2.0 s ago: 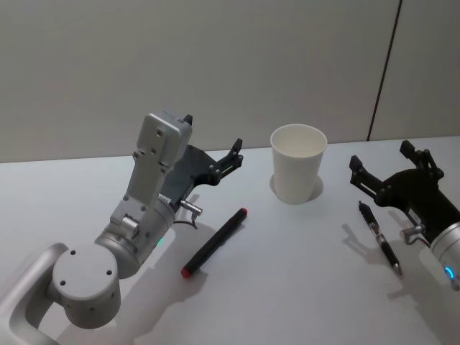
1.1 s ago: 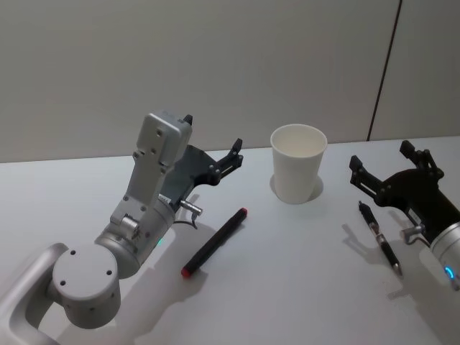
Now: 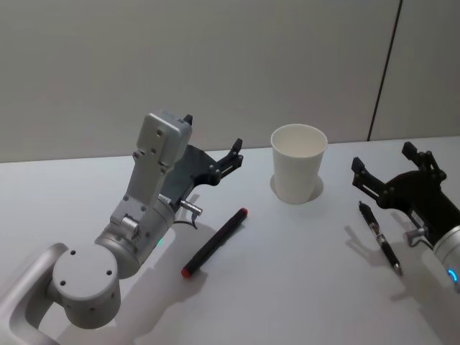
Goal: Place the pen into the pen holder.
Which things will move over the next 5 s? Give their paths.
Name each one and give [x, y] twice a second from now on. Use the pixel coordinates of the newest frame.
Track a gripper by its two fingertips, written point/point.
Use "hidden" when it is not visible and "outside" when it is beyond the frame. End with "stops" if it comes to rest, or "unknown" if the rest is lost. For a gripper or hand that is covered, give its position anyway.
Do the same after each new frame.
robot's right gripper: [356, 161]/[404, 146] [364, 172]/[413, 156] [370, 186]/[420, 170] [380, 190]/[430, 177] [380, 196]/[431, 185] [373, 210]/[422, 202] [364, 219]/[413, 211] [358, 226]/[405, 217] [352, 233]/[399, 224] [351, 233]/[394, 225] [357, 232]/[387, 227]

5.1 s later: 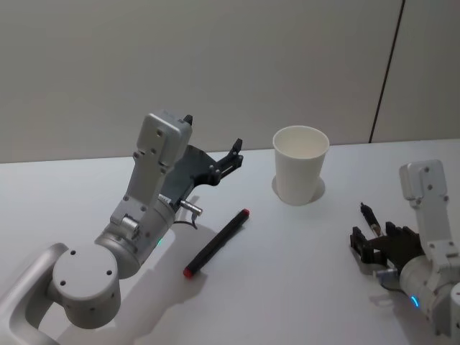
black ballpoint pen: [382, 239] [382, 239] [382, 239] [382, 239] [382, 239] [382, 239] [380, 232] [372, 199] [365, 166] [354, 133] [334, 102]
robot's right gripper: [357, 232]/[386, 227] [360, 232]/[384, 227] [365, 231]/[385, 228] [370, 231]/[385, 229] [373, 231]/[384, 229] [375, 231]/[382, 230] [374, 231]/[381, 229] [368, 208]/[375, 206] [361, 172]/[368, 169] [350, 131]/[358, 127] [331, 88]/[339, 83]

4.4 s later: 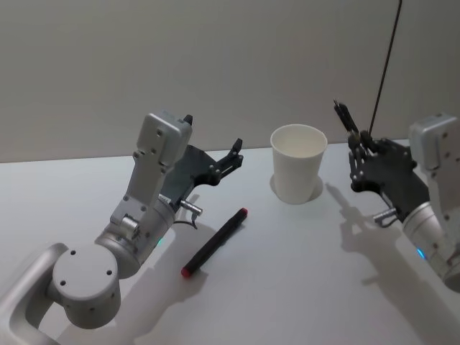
black ballpoint pen: [359, 139] [338, 108] [317, 77] [302, 76] [292, 82] [288, 85] [282, 90] [280, 96] [287, 146] stops
robot's right gripper: [353, 138]/[360, 135] [336, 95]/[344, 90] [311, 71]/[318, 65] [292, 76]/[298, 70] [289, 81]/[295, 75] [287, 83]/[293, 78] [277, 89]/[283, 84] [274, 95]/[281, 90] [265, 103]/[287, 84] [260, 106]/[298, 74] [284, 99]/[326, 69]

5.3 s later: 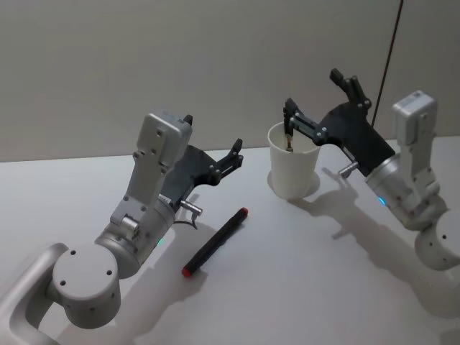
robot's left gripper: [191, 121]/[237, 144] [191, 121]/[237, 144] [191, 121]/[237, 144] [191, 121]/[237, 144] [191, 121]/[237, 144] [190, 126]/[236, 150] [181, 149]/[226, 174] [181, 178]/[224, 205] [190, 207]/[230, 237] [194, 230]/[231, 259] [196, 234]/[233, 262]
robot's right gripper: [290, 101]/[333, 73] [315, 113]/[360, 90] [336, 130]/[383, 112] [351, 152]/[399, 136] [354, 159]/[402, 144] stops

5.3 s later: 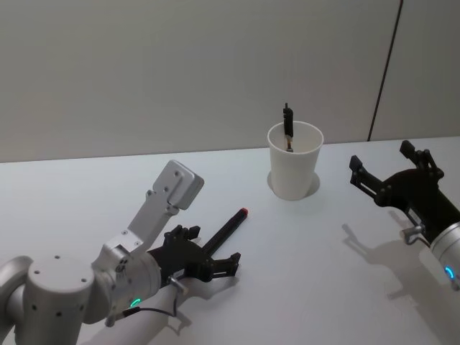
black marker with red ends: [214, 243] [215, 243] [215, 243] [216, 244] [216, 244] [216, 244] [217, 244] [221, 247] [220, 236] [220, 211] [221, 182]
robot's left gripper: [197, 235]/[235, 261] [197, 236]/[234, 260] [194, 236]/[232, 259] [197, 239]/[226, 255] [199, 241]/[224, 255] [204, 243]/[225, 256] [210, 246]/[227, 256] [215, 249]/[222, 254] [215, 242]/[222, 246] [202, 208]/[210, 211] [186, 169]/[194, 171]

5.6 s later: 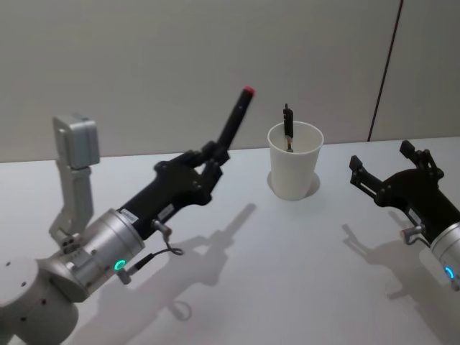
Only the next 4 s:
black marker with red ends: [221, 147] [258, 154] [275, 155] [282, 151] stops
robot's left gripper: [218, 151]/[226, 154] [256, 157]/[263, 162] [271, 156]/[278, 162] [276, 153]/[284, 159] stops
robot's right gripper: [354, 159]/[402, 144] [354, 159]/[402, 144] [354, 159]/[402, 144] [354, 159]/[402, 144] [349, 158]/[396, 141] [352, 147]/[395, 131] [357, 127]/[391, 121] [346, 112]/[373, 120] [316, 123]/[340, 132]

